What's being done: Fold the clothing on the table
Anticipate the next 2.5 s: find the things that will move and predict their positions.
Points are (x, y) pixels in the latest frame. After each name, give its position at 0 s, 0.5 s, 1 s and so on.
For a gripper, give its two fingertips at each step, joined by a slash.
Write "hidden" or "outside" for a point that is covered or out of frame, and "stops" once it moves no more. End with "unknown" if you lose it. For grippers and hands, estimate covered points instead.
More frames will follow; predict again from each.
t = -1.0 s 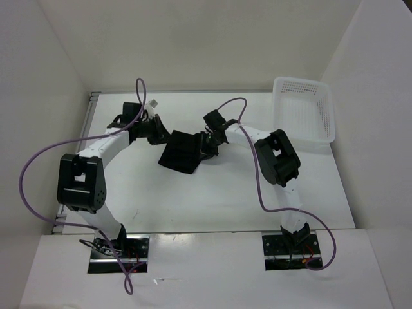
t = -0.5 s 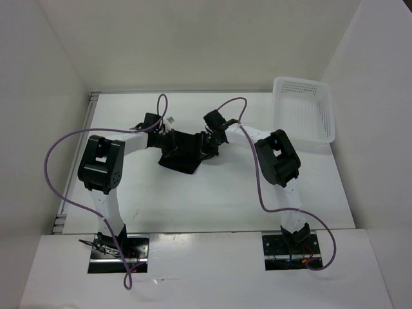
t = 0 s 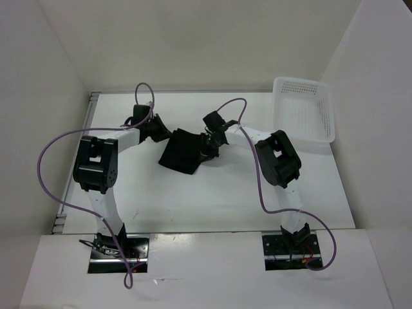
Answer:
robot's left gripper: (173, 134)/(173, 134) (155, 116)/(155, 116) (170, 138)/(170, 138) (174, 150)/(174, 150) (171, 148)/(171, 148) (155, 124)/(165, 116)
robot's right gripper: (199, 162)/(199, 162) (198, 163)/(201, 164) (192, 163)/(192, 163) (190, 171)/(190, 171) (192, 172)/(192, 172) (233, 127)/(238, 129)

